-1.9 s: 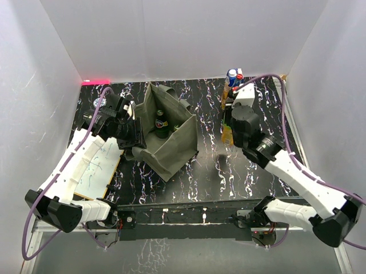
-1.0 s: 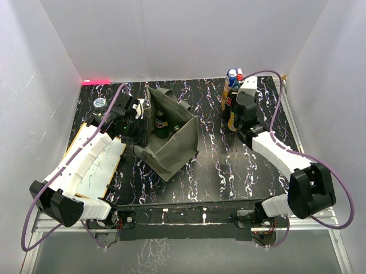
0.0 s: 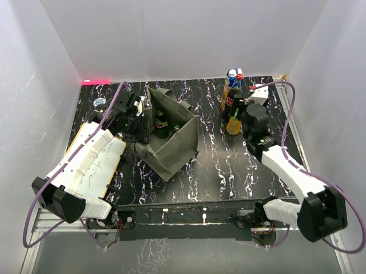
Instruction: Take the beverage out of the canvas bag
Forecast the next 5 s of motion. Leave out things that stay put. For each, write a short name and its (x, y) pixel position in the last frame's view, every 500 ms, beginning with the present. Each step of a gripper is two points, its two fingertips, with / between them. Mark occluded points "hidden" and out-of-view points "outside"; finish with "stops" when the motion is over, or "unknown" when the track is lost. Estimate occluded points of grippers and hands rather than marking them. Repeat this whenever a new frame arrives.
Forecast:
robot's left gripper: (138, 141)/(148, 141) (142, 145)/(152, 143) (140, 149)/(150, 146) (141, 148)/(150, 145) (142, 150)/(151, 147) (139, 146)/(148, 145) (137, 142)/(146, 142) (137, 140)/(146, 141) (137, 140)/(146, 141) (138, 141)/(147, 142) (139, 142)/(148, 143)
robot's right gripper: (235, 102)/(252, 103) (225, 135)/(239, 136) (215, 127)/(226, 126) (191, 107)/(200, 104) (156, 118)/(163, 113) (154, 119)/(162, 115) (157, 118)/(167, 114) (156, 113)/(166, 109) (158, 115)/(163, 113) (159, 116)/(164, 114) (161, 112)/(167, 112)

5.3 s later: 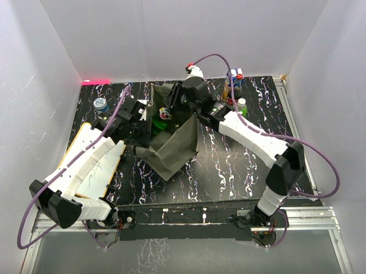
green glass bottle with round logo: (163, 118) (174, 106) (198, 105) (218, 130) (224, 150) (234, 138) (237, 132) stops
robot's right gripper: (165, 100)/(171, 100) (185, 83)/(190, 86) (209, 78)/(213, 82) (238, 106)/(243, 109) (230, 137)/(236, 139) (238, 120)/(244, 121) (242, 115)/(248, 116) (240, 115)/(246, 116) (239, 119)/(245, 119) (237, 115)/(250, 116) (237, 121)/(253, 121)

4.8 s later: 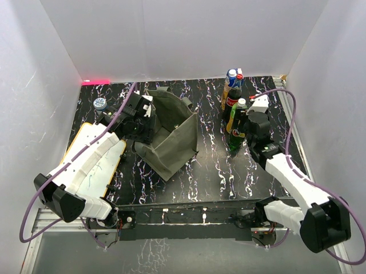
olive canvas bag: (166, 133) (167, 132) (167, 132) (166, 133) (165, 135) (166, 138) (169, 140) (170, 138) stops
robot's left gripper: (139, 137)/(150, 139) (138, 140)/(155, 139) (126, 132)/(150, 130) (122, 120)/(146, 119) (123, 122)/(146, 125) (127, 129)/(149, 133) (128, 141)/(148, 144) (129, 140)/(150, 144) (129, 138)/(150, 143) stops
robot's right gripper: (236, 116)/(252, 117) (231, 126)/(246, 124) (201, 106)/(213, 100) (158, 117)/(165, 106) (168, 138)/(173, 122) (174, 159)/(177, 141) (176, 151)/(186, 133) (174, 133)/(189, 122) (172, 135)/(187, 126) (173, 132)/(185, 124) (174, 129)/(180, 126)

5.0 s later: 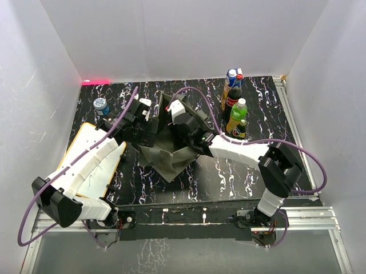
green glass bottle with yellow label: hidden hidden hidden (202, 101) (228, 142) (233, 155) (240, 151) stops
robot's left gripper: (129, 137)/(150, 141) (129, 137)/(150, 140) (133, 136)/(155, 135) (135, 134)/(157, 132) (137, 130)/(160, 128) (137, 127)/(160, 123) (130, 118)/(155, 115) (128, 112)/(153, 111) (128, 110)/(153, 109) (130, 113)/(155, 111) (123, 119)/(147, 116)
robot's right gripper: (174, 129)/(180, 126) (168, 117)/(174, 114) (174, 93)/(181, 91) (211, 67)/(219, 68) (227, 130)/(234, 129) (230, 136)/(237, 136) (245, 130)/(252, 131) (244, 131)/(250, 132) (242, 135)/(249, 136) (231, 128)/(254, 127) (234, 130)/(254, 133)

